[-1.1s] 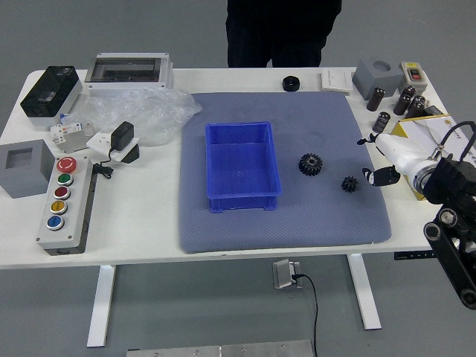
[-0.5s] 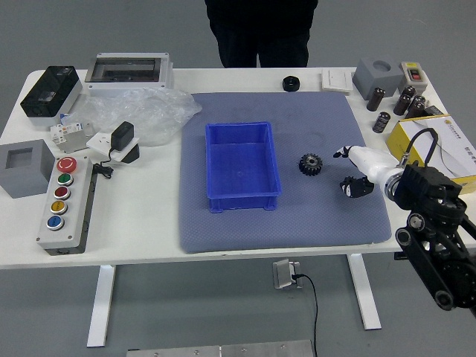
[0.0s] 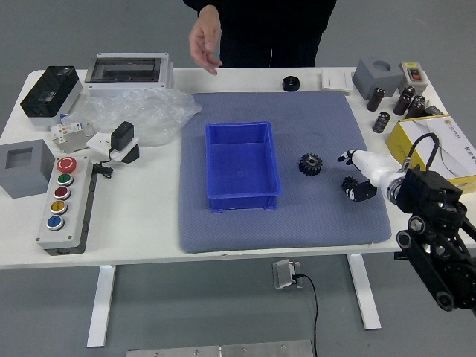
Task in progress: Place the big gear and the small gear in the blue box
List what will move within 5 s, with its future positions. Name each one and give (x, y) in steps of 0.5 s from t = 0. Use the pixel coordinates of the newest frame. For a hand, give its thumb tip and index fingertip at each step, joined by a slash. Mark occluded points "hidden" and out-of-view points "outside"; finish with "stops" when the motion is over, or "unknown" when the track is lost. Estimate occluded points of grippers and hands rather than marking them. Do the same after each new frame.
white five-fingered robot hand: (347, 191)/(338, 160) (347, 192)/(339, 163) (347, 192)/(339, 167) (347, 193)/(340, 171) (346, 193)/(340, 174) (346, 194)/(340, 178) (345, 193)/(341, 181) (344, 190)/(342, 179) (346, 186)/(344, 176) (349, 180)/(347, 172) (345, 189)/(346, 167)

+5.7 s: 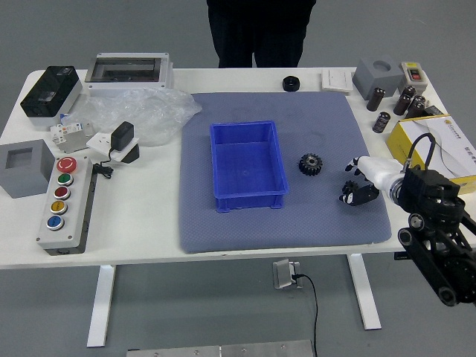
small black gear: (350, 188) (350, 188) (350, 187) (351, 186) (352, 184) (351, 181) (331, 155) (302, 133) (259, 147) (249, 165) (261, 172)
white five-fingered robot hand: (341, 198)/(346, 170) (345, 196)/(348, 181) (343, 196)/(345, 182) (345, 193)/(346, 183) (346, 191)/(346, 182) (347, 187)/(347, 176) (328, 161)/(326, 149) (300, 139)/(298, 126) (257, 152)/(253, 139) (243, 162)/(235, 131) (262, 155)/(254, 112)

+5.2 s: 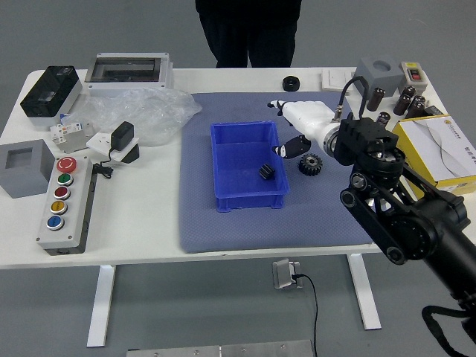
big black gear: (310, 164) (310, 164) (310, 164) (310, 164) (310, 164) (310, 164) (311, 164) (311, 164) (311, 162) (319, 151) (320, 132)
white five-fingered robot hand: (274, 149)/(268, 106) (313, 163)/(308, 131) (318, 175)/(311, 145) (314, 172)/(305, 142) (309, 173)/(301, 144) (308, 176)/(301, 148) (307, 176)/(302, 150) (308, 174)/(304, 153) (307, 172)/(305, 152) (315, 160)/(313, 140) (318, 143)/(315, 121)

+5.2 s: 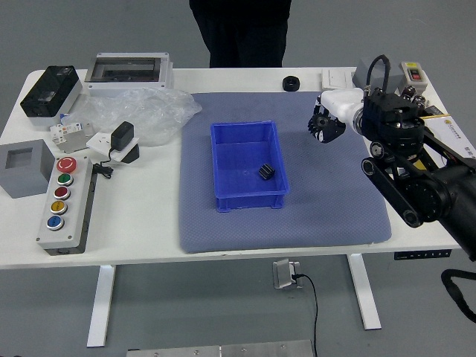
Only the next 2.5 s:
big black gear: (319, 124) (277, 123) (251, 132) (244, 143) (250, 153) (256, 155)
white five-fingered robot hand: (318, 136)/(315, 113) (278, 137)/(271, 111) (253, 147)/(245, 120) (244, 152)/(238, 119) (263, 134)/(265, 92) (326, 88)/(339, 59)

